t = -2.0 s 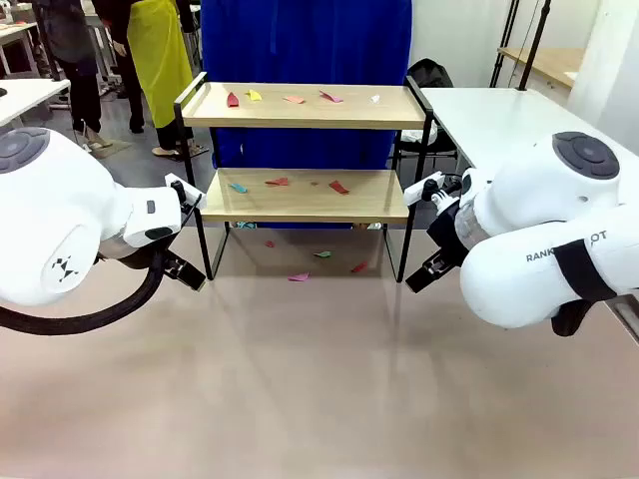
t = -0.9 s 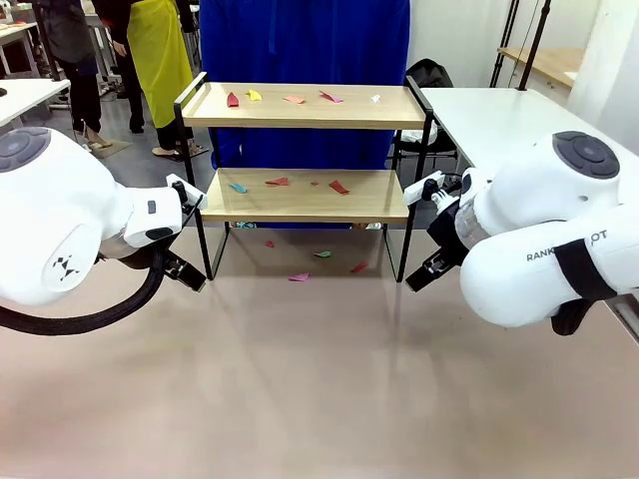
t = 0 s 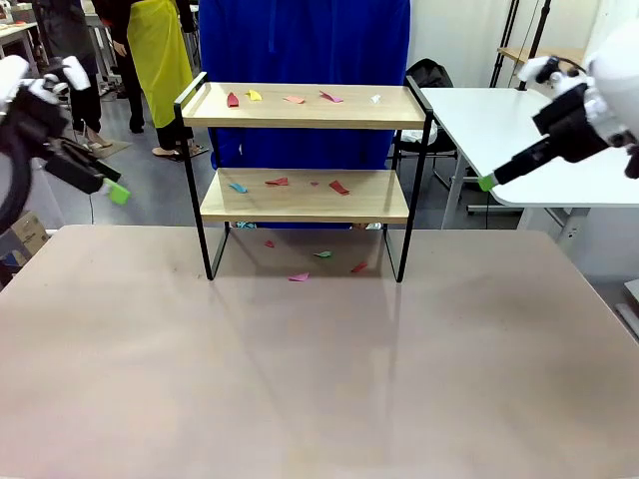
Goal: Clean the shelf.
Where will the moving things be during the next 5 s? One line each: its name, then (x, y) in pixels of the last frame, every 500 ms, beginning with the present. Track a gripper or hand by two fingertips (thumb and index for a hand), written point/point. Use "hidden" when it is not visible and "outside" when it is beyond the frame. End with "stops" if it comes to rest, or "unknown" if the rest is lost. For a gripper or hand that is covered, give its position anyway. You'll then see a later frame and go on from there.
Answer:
turquoise microfiber duster: (246, 228) (246, 228) (246, 228) (246, 228) (246, 228) (246, 228) (246, 228) (230, 189) (200, 168) (164, 164) (159, 162)
hand on the left: outside outside outside outside outside outside outside (216, 166)/(204, 175) (192, 161)/(179, 169) (154, 153)/(137, 160) (149, 150)/(132, 156)
robot's left gripper: (126, 199)/(120, 179) (95, 212)/(100, 192) (93, 215)/(99, 194) (83, 202)/(91, 180) (58, 192)/(75, 166) (32, 183)/(53, 155) stops
robot's right gripper: (509, 172)/(483, 185) (519, 191)/(509, 203) (520, 187)/(508, 201) (534, 175)/(530, 188) (541, 171)/(546, 186) (559, 159)/(568, 173) stops

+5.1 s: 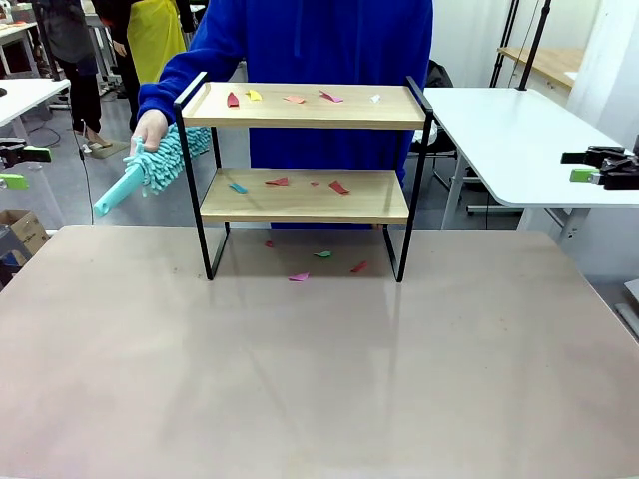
turquoise microfiber duster: (160, 162) (161, 156) (159, 153) (158, 154) (157, 154) (155, 154) (153, 153) (149, 151) (147, 150) (144, 150) (134, 150)
hand on the left: (150, 150)/(133, 156) (152, 144)/(135, 151) (149, 142)/(131, 149) (147, 145)/(130, 153) (146, 145)/(129, 152) (144, 145)/(127, 152) (143, 143)/(125, 150) (140, 139)/(122, 146) (139, 138)/(121, 145) (137, 138)/(117, 145) (137, 140)/(115, 146)
robot's left gripper: (30, 182)/(52, 155) (35, 162)/(52, 138) (54, 81)/(42, 68) (111, 101)/(86, 85) (111, 102)/(87, 86) (120, 149)/(84, 124) (129, 186)/(89, 166) (136, 195)/(103, 182) (126, 190)/(105, 183) (113, 186)/(106, 184) (113, 188)/(107, 186)

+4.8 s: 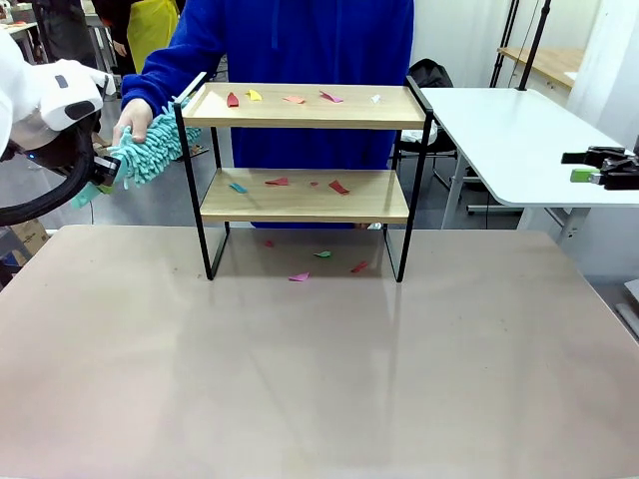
turquoise microfiber duster: (142, 152) (123, 149) (103, 146) (85, 176) (70, 255) (62, 305) stops
hand on the right: outside outside outside outside outside outside outside (331, 60)/(329, 74) (337, 71)/(333, 83) (341, 80)/(336, 91) (341, 80)/(336, 91)
robot's left gripper: (110, 188)/(104, 186) (116, 190)/(110, 189) (105, 187)/(99, 186) outside outside outside outside stops

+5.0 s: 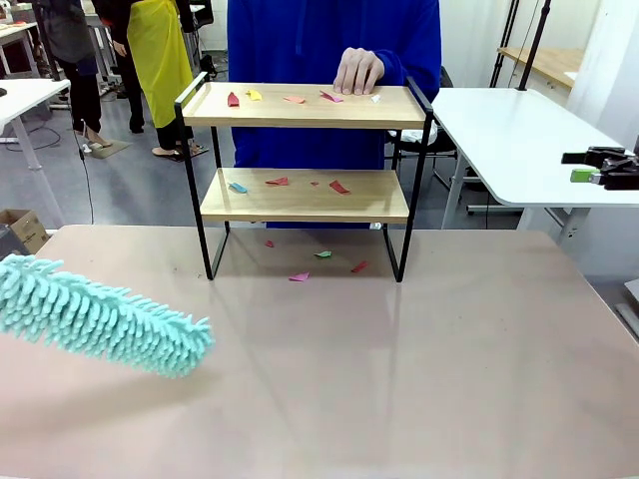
turquoise microfiber duster: (62, 307) (180, 233) (236, 162) (293, 92) (349, 22) (375, 43) (396, 63) (399, 78) (402, 90) (403, 88) (332, 78)
robot's left gripper: outside outside/(2, 221) (186, 113)/(181, 110) (312, 60)/(301, 59) (300, 54)/(289, 53) (376, 52)/(363, 53) (405, 91)/(394, 92) (409, 105)/(400, 107) (414, 120)/(404, 122) (415, 118)/(406, 120) (345, 108)/(336, 108)

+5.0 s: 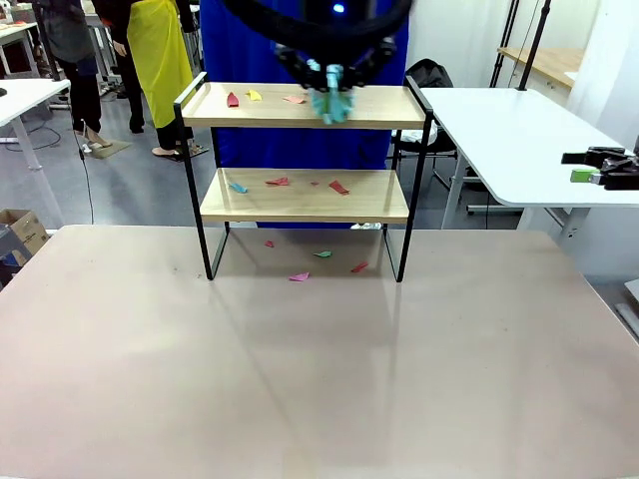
turquoise microfiber duster: (332, 78) (246, 83) (170, 59) (150, 35) (153, 13) (162, 32) (169, 183) (161, 329) (171, 338) stops
red paper scrap: (233, 100) hidden (221, 274) stops
yellow paper scrap: (254, 95) hidden (198, 238) (203, 240) (207, 241) (207, 241) hidden (207, 241) stops
orange paper scrap: (294, 100) hidden hidden (120, 262) (120, 262) (120, 262) hidden (120, 262) stops
pink paper scrap: hidden hidden (214, 180) (212, 212) (218, 237) (220, 238) hidden (220, 238) stops
robot's left gripper: (345, 108)/(336, 108) (244, 121)/(234, 120) (135, 102)/(125, 99) (146, 61)/(135, 57) (134, 48)/(122, 44) (51, 45)/(43, 42) outside (13, 305)/(17, 296) (39, 312)/(42, 303) stops

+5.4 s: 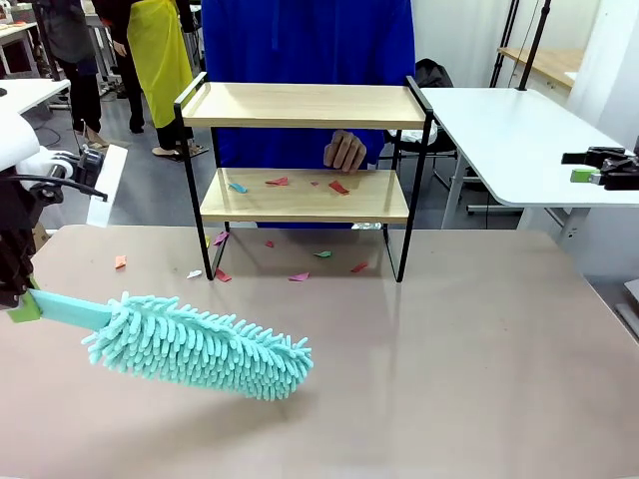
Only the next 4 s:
turquoise microfiber duster: (168, 341) (168, 341) (168, 341) (168, 341) (244, 284) (319, 228) (341, 227) (332, 220) (357, 190)
hand on the right: (326, 154)/(327, 165) (327, 165)/(327, 178) (327, 166)/(327, 179) (329, 166)/(327, 179) (337, 148)/(339, 159) (345, 131)/(351, 139) outside outside outside
robot's left gripper: (34, 314)/(38, 305) (34, 314)/(38, 305) (34, 314)/(38, 305) (34, 314)/(38, 305) (74, 312)/(76, 304) (240, 254)/(234, 250) (289, 263)/(282, 259) (292, 258)/(284, 256) (336, 233)/(328, 232)

